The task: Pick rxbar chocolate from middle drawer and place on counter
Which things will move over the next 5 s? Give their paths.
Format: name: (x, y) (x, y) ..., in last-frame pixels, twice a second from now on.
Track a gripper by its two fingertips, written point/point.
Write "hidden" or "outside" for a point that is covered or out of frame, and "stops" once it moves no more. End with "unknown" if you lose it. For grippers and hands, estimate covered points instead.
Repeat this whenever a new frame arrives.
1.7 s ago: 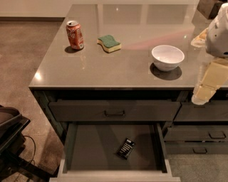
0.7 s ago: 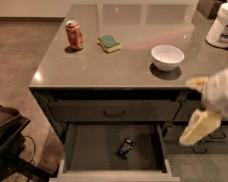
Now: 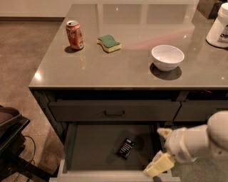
robot gripper: (146, 174)/(158, 131) (145, 175)/(160, 134) (137, 179)/(153, 144) (128, 181)/(146, 152) (126, 180)/(145, 149) (123, 177)/(142, 145) (119, 172)/(138, 142) (117, 168)/(135, 138) (120, 163)/(137, 134) (121, 159)/(138, 132) (120, 159)/(137, 133)

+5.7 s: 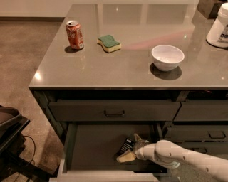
black rxbar chocolate bar: (126, 149) (126, 149) (126, 149) (126, 149) (126, 149) (126, 148) (126, 148) (126, 148) (132, 139) (139, 130) (143, 129)
robot gripper: (118, 160)/(135, 134) (118, 160)/(135, 136) (117, 161)/(135, 136) (115, 162)/(134, 137) (115, 159)/(133, 137) (116, 154)/(130, 137) (117, 152)/(127, 139) (117, 151)/(127, 140) (124, 143)/(133, 132) (132, 133)/(140, 124) (134, 132)/(144, 124)

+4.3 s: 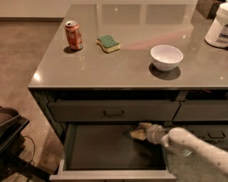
black rxbar chocolate bar: (138, 130) (142, 130) (145, 129) (146, 131) (143, 139) (144, 139) (147, 138) (150, 136) (150, 130) (150, 115) (149, 107)
robot gripper: (131, 134)/(139, 124) (134, 132)/(143, 124) (136, 131)/(146, 123) (138, 133)/(147, 125) (135, 142)/(144, 133) (135, 143)/(145, 133) (137, 141)/(149, 130) (138, 138)/(152, 126) (138, 132)/(153, 119) (135, 120)/(151, 102) (133, 112)/(149, 92)

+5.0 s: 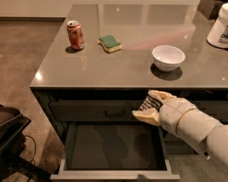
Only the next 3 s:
black rxbar chocolate bar: (149, 107) (147, 88) (141, 73) (129, 64) (105, 64) (106, 63) (106, 60)
robot gripper: (133, 112)/(149, 92) (132, 96)/(146, 76) (128, 81)/(139, 61) (117, 71)/(126, 53) (95, 71)/(101, 54) (94, 70)/(101, 52) (95, 65)/(104, 48)

